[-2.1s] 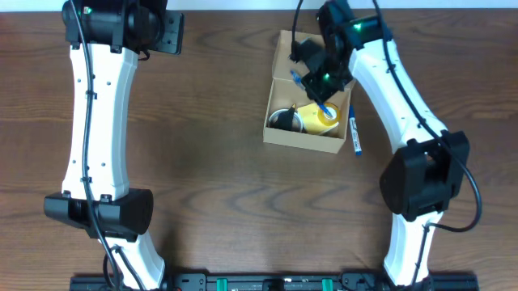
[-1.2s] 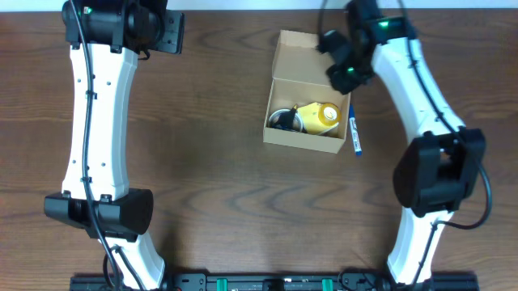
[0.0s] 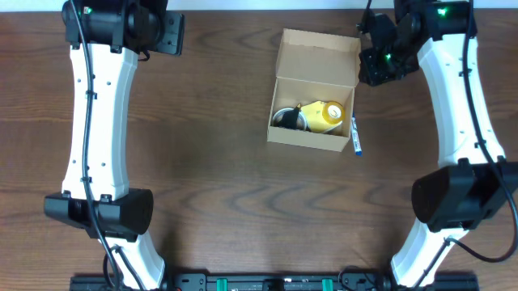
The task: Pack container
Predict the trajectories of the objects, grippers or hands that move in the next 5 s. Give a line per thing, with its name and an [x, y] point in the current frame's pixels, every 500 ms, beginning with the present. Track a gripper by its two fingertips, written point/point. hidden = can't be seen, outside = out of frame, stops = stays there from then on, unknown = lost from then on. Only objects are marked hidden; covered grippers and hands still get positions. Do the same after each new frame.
blue and white marker: [355, 129] [355, 129] [355, 129] [355, 129] [355, 129] [355, 129] [357, 129] [357, 129] [355, 129] [355, 128] [361, 116]
robot's right gripper: [361, 79]/[370, 77] [354, 108]/[368, 105] [361, 115]/[375, 113] [365, 132]/[380, 131] [357, 139]/[372, 139] [343, 137]/[358, 135] [349, 144]/[363, 143] [351, 143]/[365, 142] [355, 143]/[362, 142] [357, 143]/[360, 143] [359, 133]/[361, 133]

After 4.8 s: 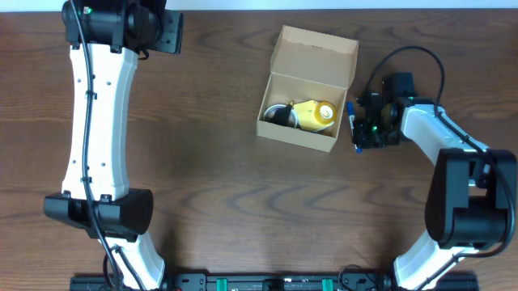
open cardboard box: [308, 89] [308, 89] [308, 89] [308, 89] [308, 89] [308, 89] [308, 89] [309, 89] [315, 89] [321, 90] [325, 92]
blue and white marker: [355, 127] [375, 94] [378, 69] [331, 80] [306, 100] [311, 110] [310, 122] [309, 128] [314, 130] [318, 131] [322, 132]
yellow tape dispenser: [315, 115] [315, 115] [315, 115] [315, 115] [315, 115] [315, 115] [315, 115] [316, 115] [321, 115] [325, 117] [329, 118]
white tape roll with black item: [281, 117] [281, 117] [281, 117] [281, 117] [281, 117] [281, 117] [281, 117] [282, 117] [287, 118] [291, 119] [295, 121]
robot's left gripper: [144, 27]/[175, 33] [144, 27]/[175, 33] [144, 27]/[175, 34] [144, 27]/[175, 34] [145, 29]/[175, 35] [145, 29]/[175, 36] [145, 29]/[175, 36] [148, 29]/[178, 36] [153, 33]/[183, 39] stops
robot's right gripper: [357, 141]/[360, 140] [376, 109]/[378, 109] [387, 81]/[389, 81] [337, 93]/[339, 92] [316, 116]/[317, 114] [325, 124]/[327, 121] [321, 133]/[325, 126] [323, 120]/[333, 108] [335, 114]/[348, 106] [336, 121]/[351, 109] [326, 134]/[338, 122]

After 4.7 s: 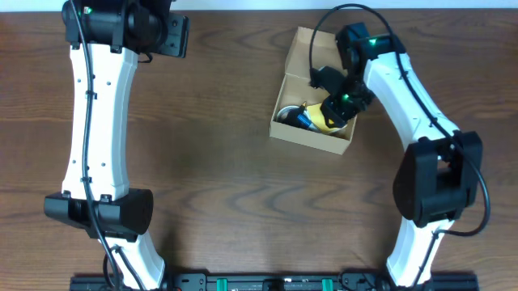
open cardboard box: [322, 91] [326, 93] [330, 95] [336, 97] [342, 99] [342, 99] [342, 99] [335, 99] [324, 99] [312, 99] [310, 99]
blue and white marker: [319, 131] [323, 133] [328, 135] [336, 137] [345, 138] [345, 138] [345, 138] [338, 138] [326, 138] [314, 138] [312, 138]
yellow tape dispenser: [326, 117] [330, 119] [334, 121] [342, 122] [350, 122] [350, 122] [350, 122] [343, 122] [332, 122] [320, 122] [318, 122]
white tape roll with black item: [292, 119] [297, 122] [302, 125] [311, 128] [321, 132] [321, 132] [321, 132] [314, 132] [302, 131] [290, 131] [287, 131]
robot's right gripper: [330, 125]/[344, 113] [333, 134]/[345, 123] [345, 137]/[359, 127] [356, 131]/[371, 122] [353, 122]/[361, 117] [374, 78]/[376, 77] [405, 98]/[409, 97] [388, 115]/[393, 114] [375, 119]/[380, 118] [356, 120]/[361, 118] [366, 112]/[371, 111]

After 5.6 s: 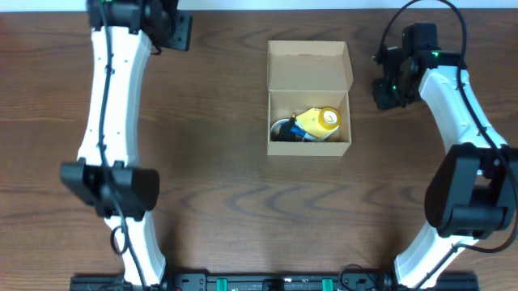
robot's left gripper: [163, 32]/[186, 37] [177, 42]/[187, 43] outside outside [156, 49]/[188, 54] [157, 61]/[193, 63] [168, 64]/[202, 67] stops
robot's right gripper: [379, 99]/[385, 98] [381, 92]/[387, 91] [387, 86]/[394, 85] [391, 79]/[398, 78] [386, 79]/[399, 77] [363, 57]/[379, 54] [372, 68]/[386, 65] [348, 74]/[361, 72] [363, 68]/[363, 68] [350, 69]/[350, 69] [335, 62]/[335, 62]

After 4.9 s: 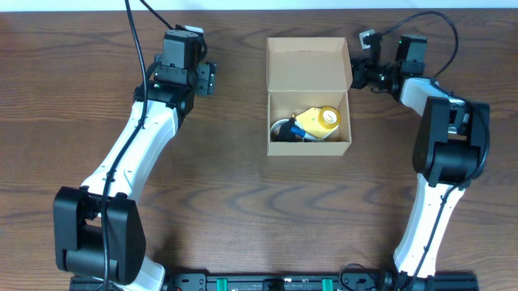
open cardboard box: [309, 96] [307, 91] [303, 107] [298, 109] [295, 100] stops
yellow tape dispenser: [318, 122] [316, 120] [310, 119] stops
robot's left gripper: [171, 63]/[204, 69] [171, 63]/[204, 70] [166, 64]/[199, 72] [162, 56]/[197, 63] [181, 50]/[216, 59] [194, 40]/[230, 50] [196, 41]/[232, 50] [196, 37]/[232, 47] [195, 35]/[232, 44] [195, 41]/[231, 50] [194, 41]/[231, 50]
robot's right gripper: [335, 66]/[335, 66] [332, 55]/[332, 55] [316, 51]/[316, 51] [317, 50]/[317, 50] [356, 32]/[356, 32] [388, 24]/[388, 24] [412, 14]/[411, 15] outside/[424, 8] [400, 31]/[428, 44] [417, 55]/[457, 62] [404, 50]/[449, 46]

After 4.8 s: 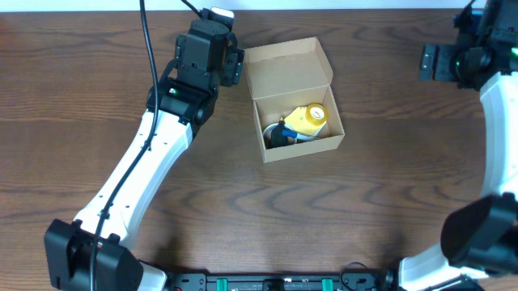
yellow tape dispenser: [307, 120] [307, 120] [307, 120] [307, 120] [309, 126] [310, 128] stops
robot's left gripper: [194, 41]/[231, 50] [194, 46]/[230, 56] [194, 46]/[230, 56] [194, 46]/[230, 56] [194, 46]/[230, 56] [194, 46]/[230, 56] [194, 46]/[230, 56] [194, 46]/[230, 56] [193, 45]/[229, 56] [194, 51]/[218, 58] [212, 79]/[213, 79]
robot's right gripper: [422, 62]/[468, 66] [391, 48]/[407, 43] [344, 87]/[349, 84] [326, 122]/[328, 121] [324, 141]/[325, 141] [314, 141]/[314, 141] [354, 77]/[354, 77] [358, 88]/[358, 88] [358, 76]/[358, 76] [352, 77]/[352, 77] [351, 78]/[351, 78]

